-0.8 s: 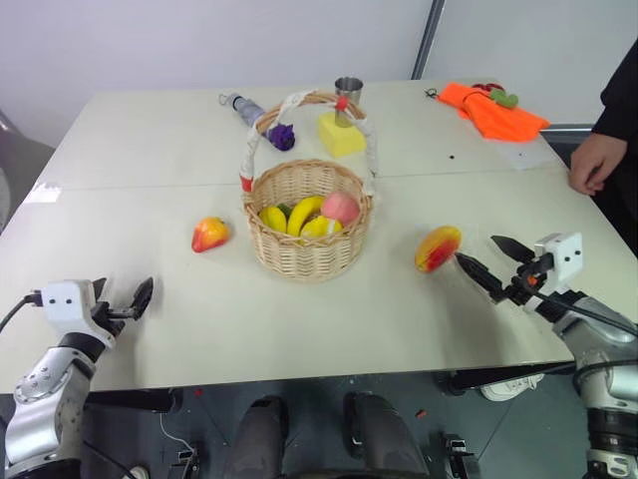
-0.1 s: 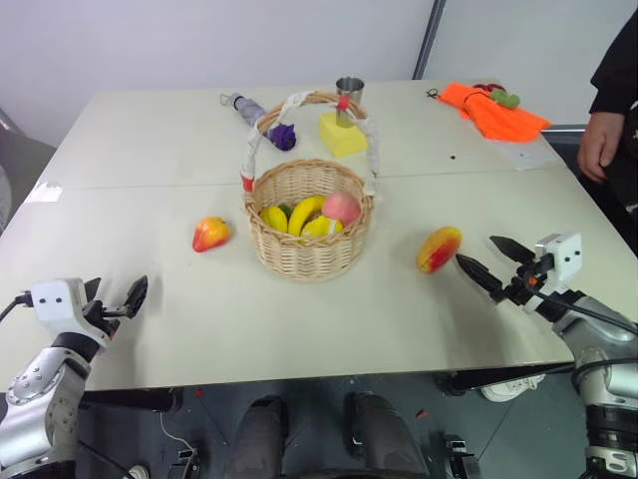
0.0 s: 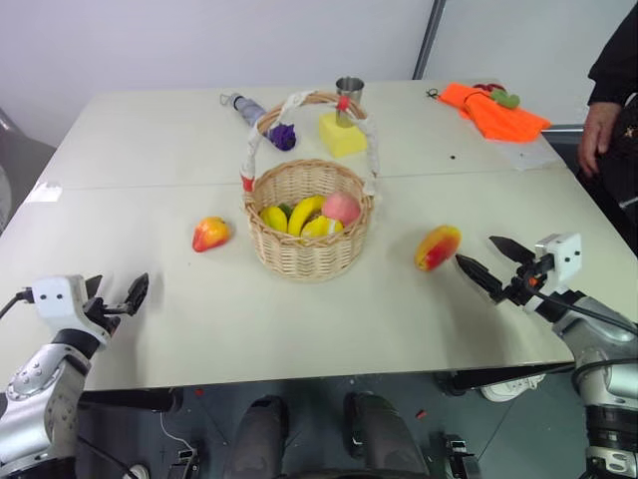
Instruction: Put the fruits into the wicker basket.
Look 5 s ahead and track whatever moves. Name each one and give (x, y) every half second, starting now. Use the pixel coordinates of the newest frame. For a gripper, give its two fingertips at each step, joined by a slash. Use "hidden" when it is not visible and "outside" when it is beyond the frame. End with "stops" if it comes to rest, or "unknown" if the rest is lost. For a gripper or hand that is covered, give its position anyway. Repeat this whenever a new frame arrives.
small red-yellow fruit: (210, 234) (210, 234) (207, 232) (196, 233) (308, 181) (292, 190) (284, 196) (281, 196) (283, 197) (279, 198) (277, 199)
large red-yellow mango: (438, 249) (438, 249) (438, 249) (438, 249) (438, 249) (438, 249) (438, 249) (416, 229) (344, 197) (292, 200) (294, 216)
left gripper: (102, 275)/(148, 272) (134, 226)/(178, 234) (166, 223)/(201, 235) (180, 225)/(213, 237) (293, 169)/(325, 195) (304, 191)/(332, 233) (308, 199)/(335, 242) (262, 210)/(289, 248) (232, 218)/(260, 250) (223, 210)/(255, 238) (225, 207)/(259, 233)
right gripper: (455, 253)/(488, 237) (438, 254)/(463, 221) (401, 268)/(421, 224) (372, 277)/(388, 226) (395, 256)/(417, 218) (437, 234)/(463, 233) (417, 241)/(446, 238) (398, 240)/(425, 219) (330, 216)/(354, 193) (309, 210)/(336, 178) (340, 182)/(366, 162)

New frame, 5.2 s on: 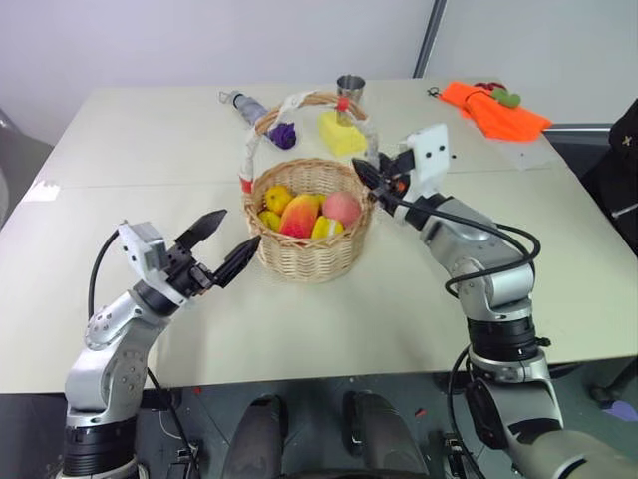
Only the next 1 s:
small red-yellow fruit: (278, 199) (368, 165) (430, 176)
large red-yellow mango: (299, 218) (386, 176) (461, 184)
wicker basket: (309, 200) (411, 166) (472, 179)
left gripper: (227, 210)/(261, 236) (255, 217)/(285, 250) (278, 221)/(307, 259)
right gripper: (352, 159)/(375, 153) (466, 170)/(478, 140) (522, 166)/(534, 163)

